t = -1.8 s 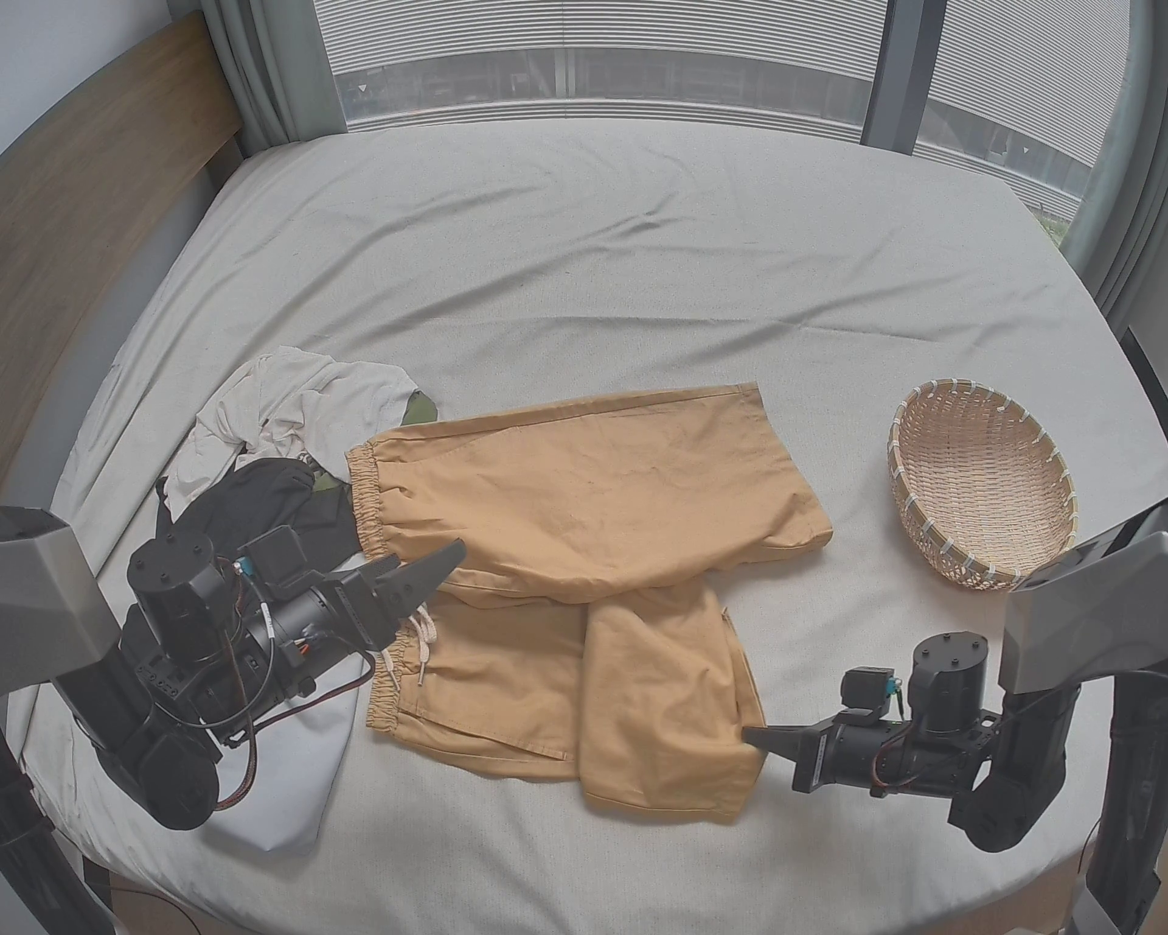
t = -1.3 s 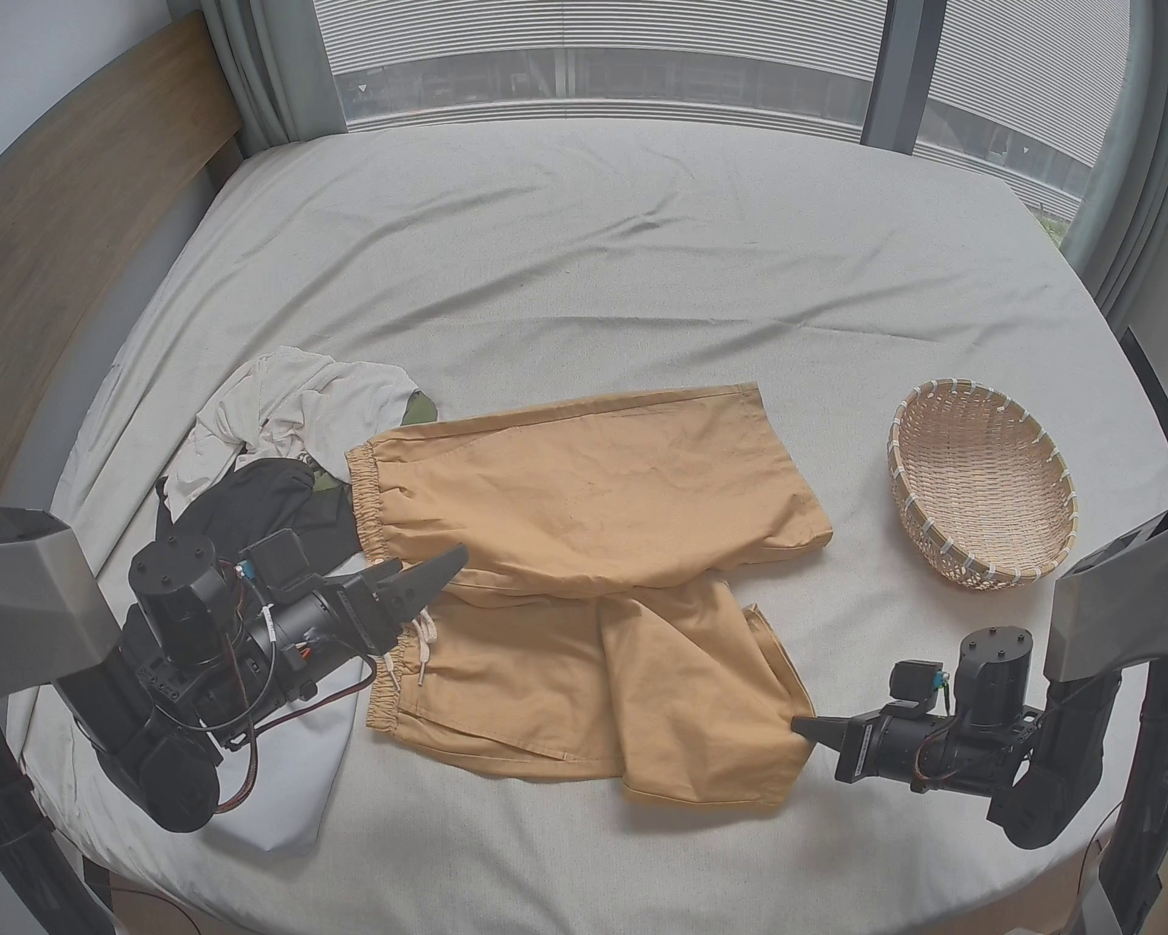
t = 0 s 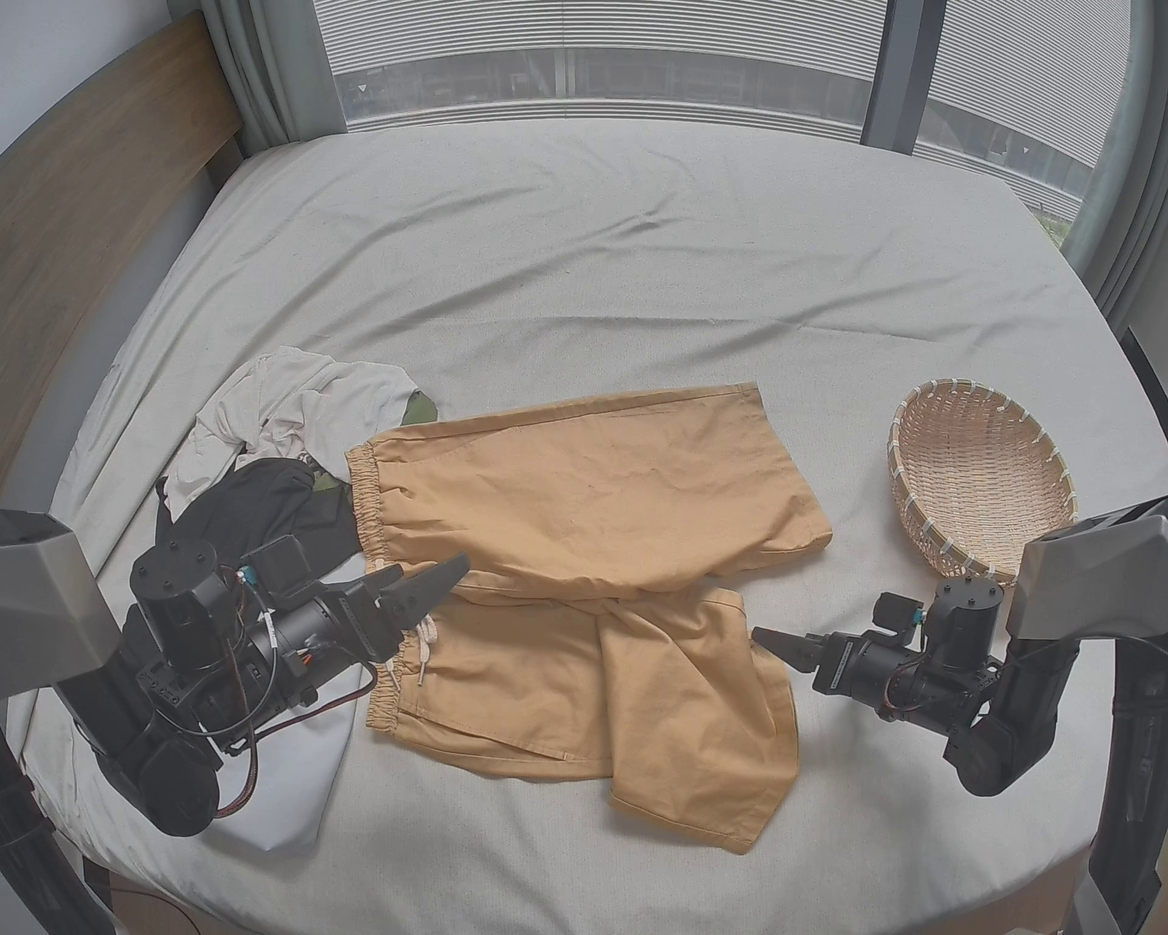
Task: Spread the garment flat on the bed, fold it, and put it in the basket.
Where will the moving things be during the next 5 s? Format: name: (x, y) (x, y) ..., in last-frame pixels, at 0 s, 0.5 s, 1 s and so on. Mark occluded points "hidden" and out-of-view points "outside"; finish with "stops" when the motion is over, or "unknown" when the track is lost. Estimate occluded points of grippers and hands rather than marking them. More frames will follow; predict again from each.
robot's left gripper: (408, 577) (410, 578) (410, 579) (409, 582) (410, 579) (406, 581) (407, 579) (405, 594) (387, 644) (385, 659) (382, 660)
robot's right gripper: (800, 638) (778, 647) (779, 648) (782, 651) (800, 647) (790, 650) (861, 599) (861, 566) (876, 608) (862, 715) (828, 763)

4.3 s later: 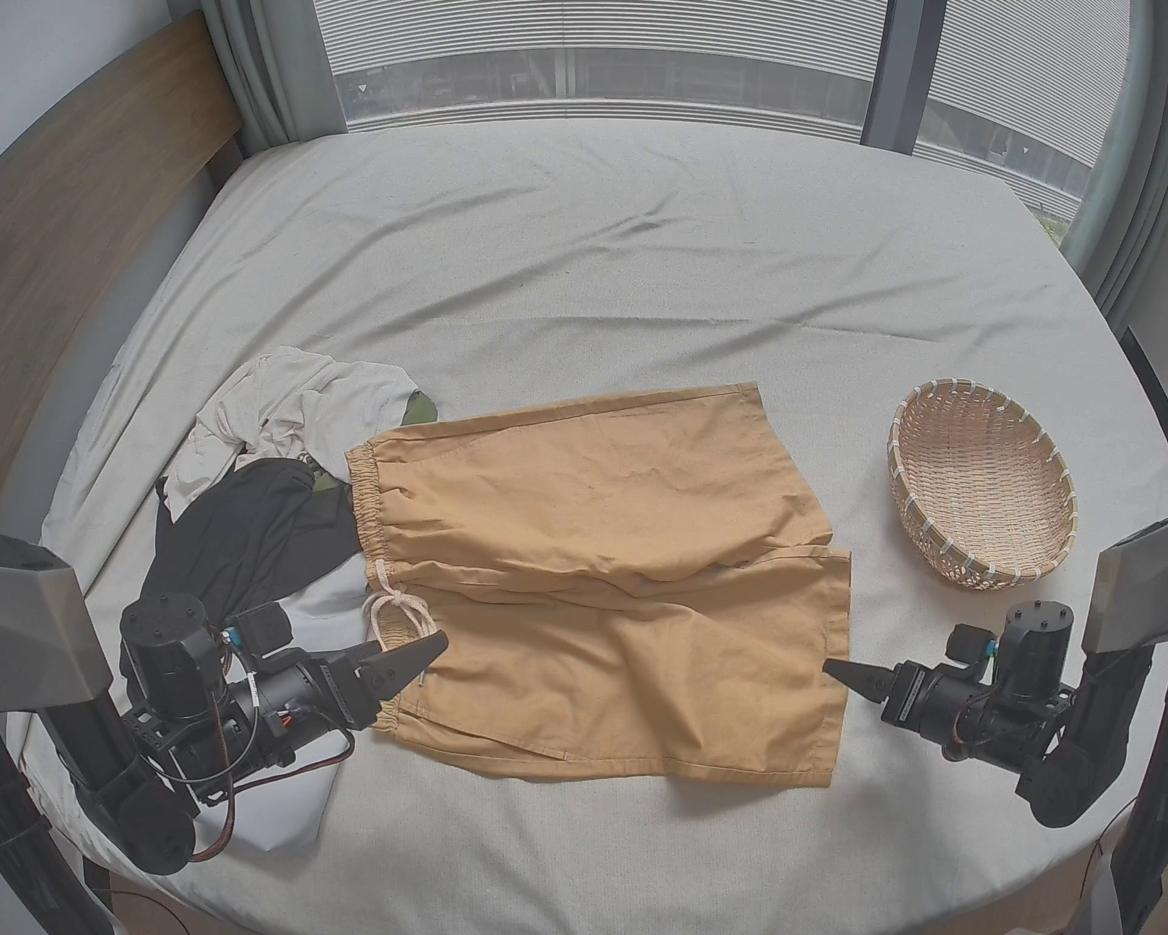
robot's left gripper: (386, 653) (383, 660) (382, 658) (366, 664) (366, 729) (377, 741) (389, 725) (382, 725) (372, 715) (370, 712) (363, 723)
robot's right gripper: (872, 681) (841, 750) (822, 768) (832, 768) (849, 759) stops

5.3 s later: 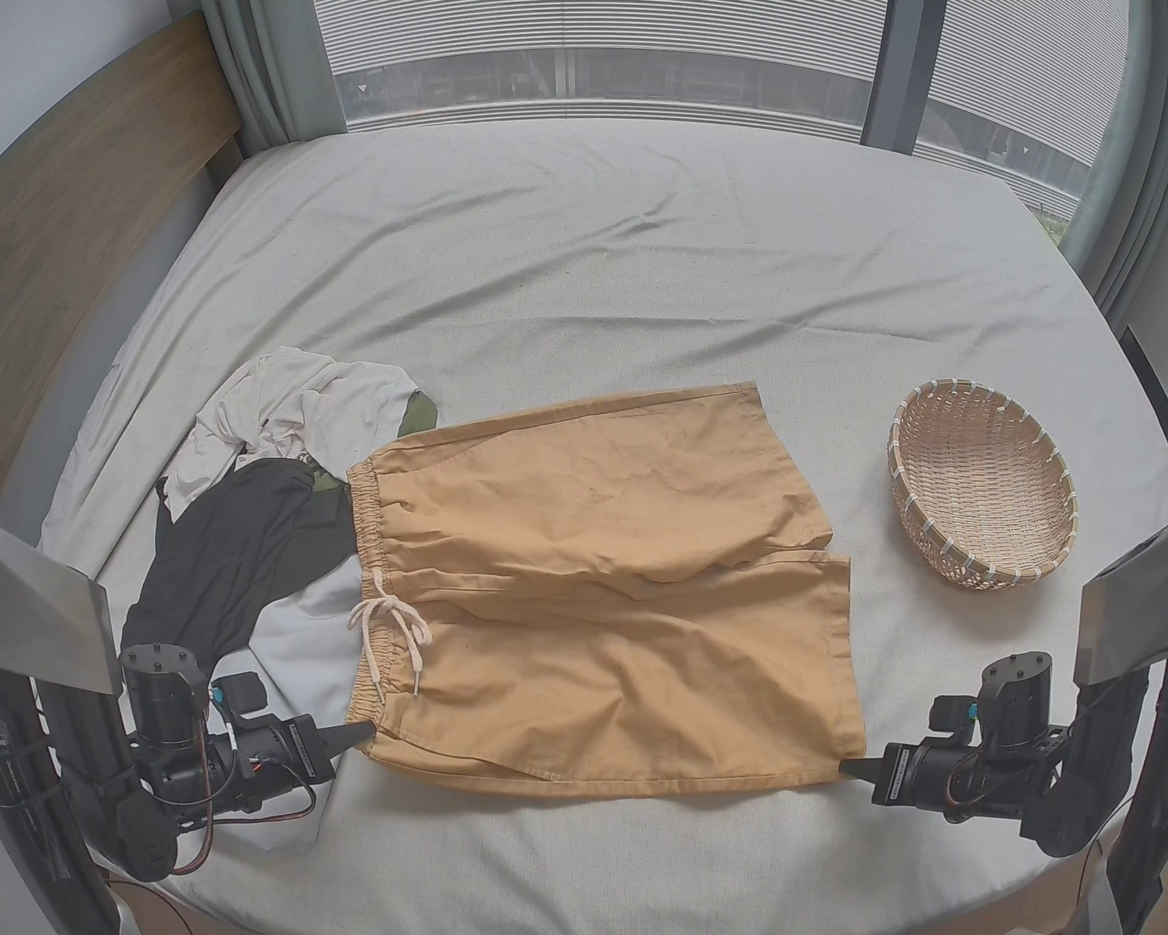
tan drawstring shorts: (604, 597) (604, 596) (604, 595) (602, 585) (596, 552) (603, 544) (611, 525) (611, 512) (608, 509) (604, 506) (596, 511)
robot's left gripper: (351, 736) (363, 790) (355, 790) (323, 679) (295, 622) (295, 640) (295, 612) (313, 585) (327, 555) (326, 546) (328, 539)
robot's right gripper: (864, 767) (882, 774) (888, 762) (920, 618) (937, 511) (974, 462) (942, 433) (891, 396) (853, 382) (823, 367) (806, 365)

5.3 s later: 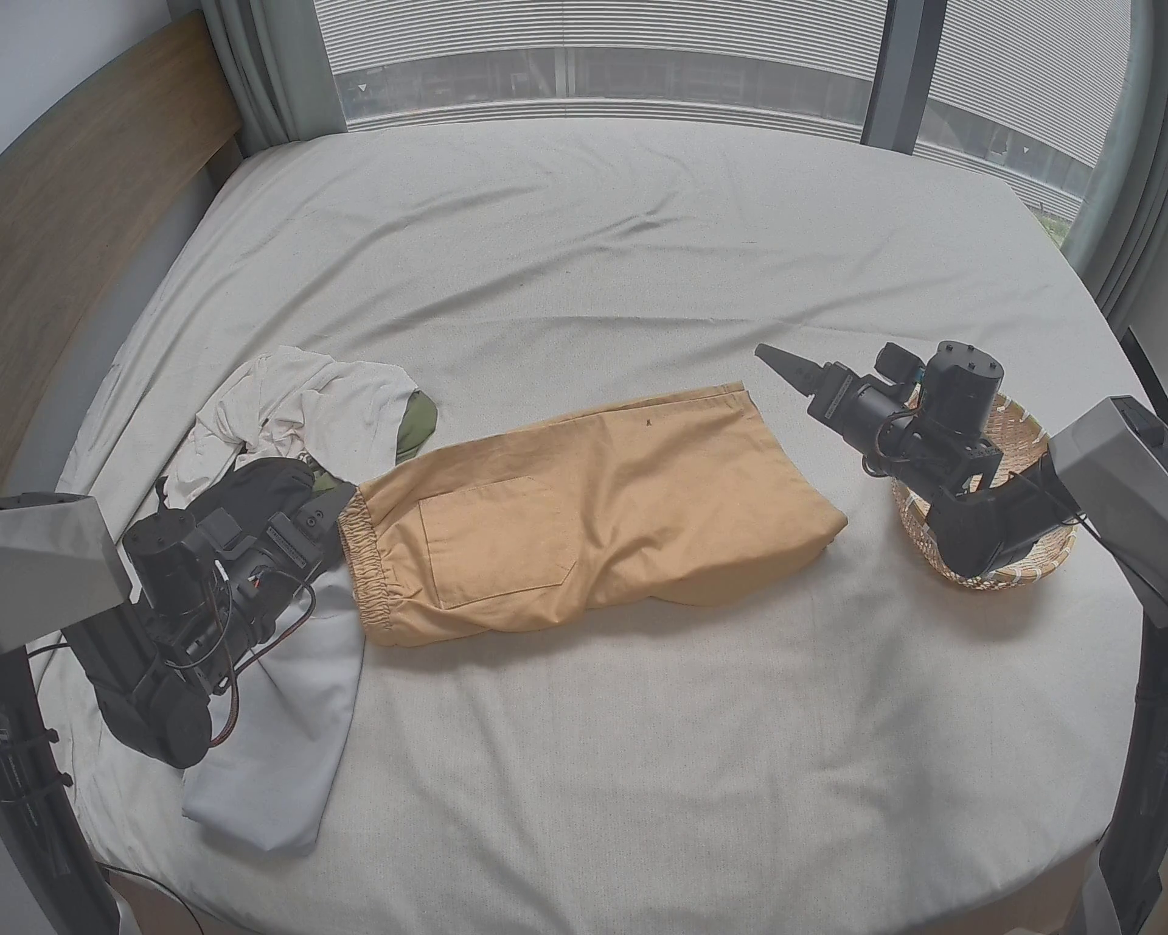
tan drawstring shorts: (589, 519) (589, 519) (589, 519) (589, 519) (589, 519) (595, 522) (634, 553) (663, 575) (679, 586) stops
robot's left gripper: (318, 528) (354, 562) (398, 623) (407, 642) (406, 643) (391, 647) (375, 652) (401, 647) (428, 646) (447, 629) (458, 602)
robot's right gripper: (804, 377) (848, 494) (848, 553) (802, 539) (762, 511) (778, 528) (831, 556) (883, 594) (887, 623) (918, 608) (920, 580)

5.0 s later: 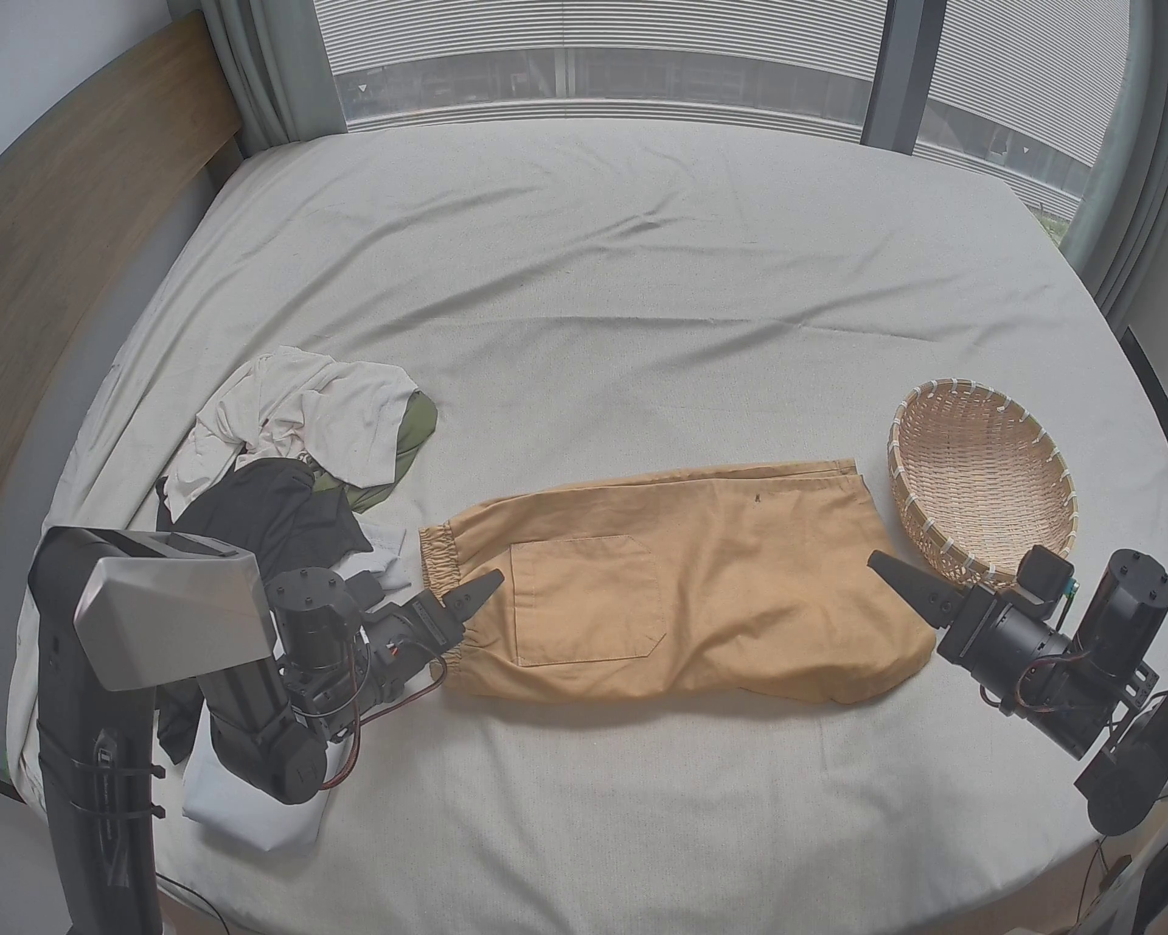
tan drawstring shorts: (679, 586) (658, 595) (636, 604) (611, 614) (605, 615) (641, 603) (682, 598) (700, 604) (708, 614) stops
robot's left gripper: (458, 602) (466, 607) (428, 621) (364, 630) (376, 618) (483, 549) (610, 544) (657, 570) (683, 575) (613, 620) (518, 644)
robot's right gripper: (920, 580) (908, 588) (891, 572) (865, 581) (853, 591) (851, 592) (853, 587) (851, 585) (853, 585) (854, 611) (836, 650)

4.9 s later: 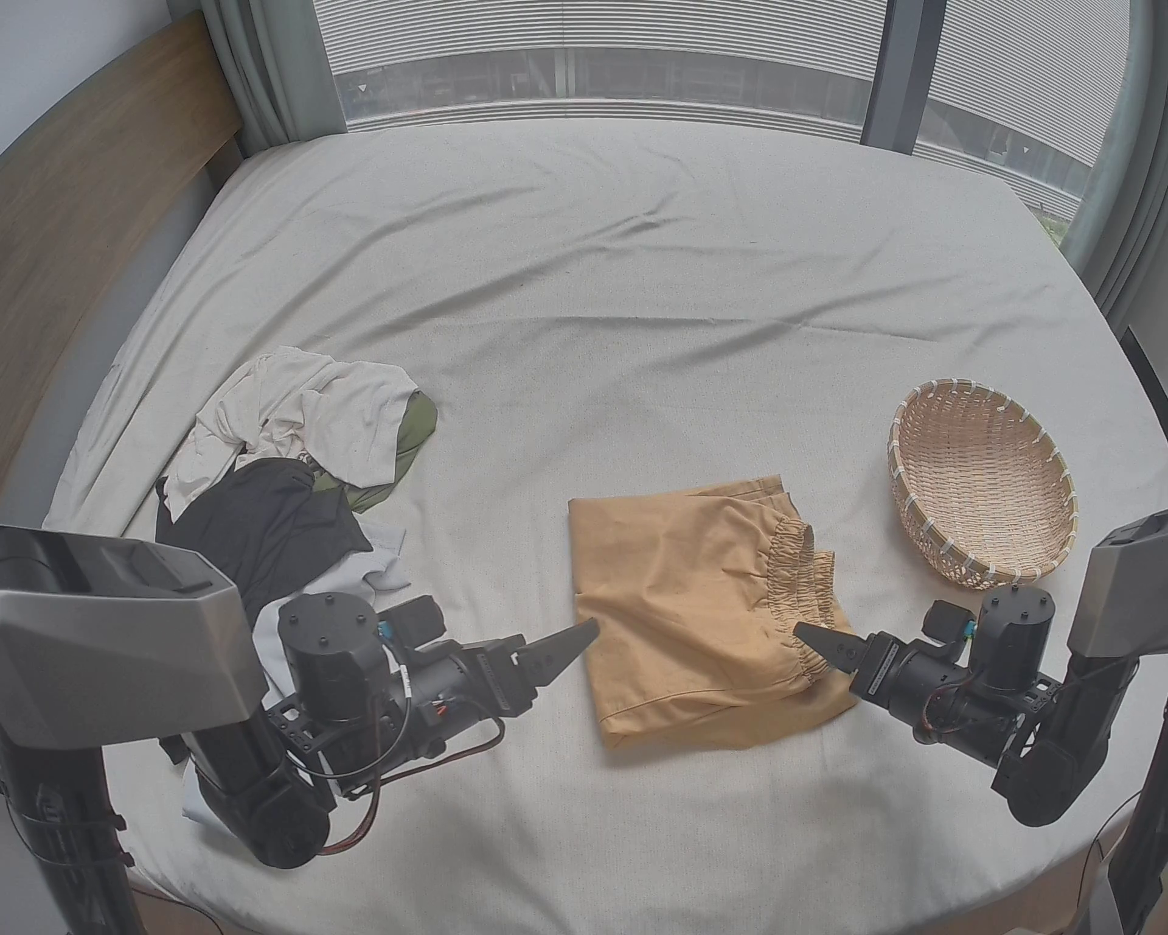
tan drawstring shorts: (710, 614) (708, 614) (713, 614) (719, 614) (721, 614) (718, 612) (714, 610) (710, 608) (702, 562) (730, 478) (876, 421)
robot's left gripper: (529, 643) (475, 660) (464, 671) (461, 677) (463, 681) (458, 683) (454, 679) (442, 668) (436, 655) stops
robot's right gripper: (843, 648) (817, 640) (851, 624) (859, 635) (878, 678) (820, 664) (798, 652) (789, 604) (770, 549) (824, 412) (978, 346)

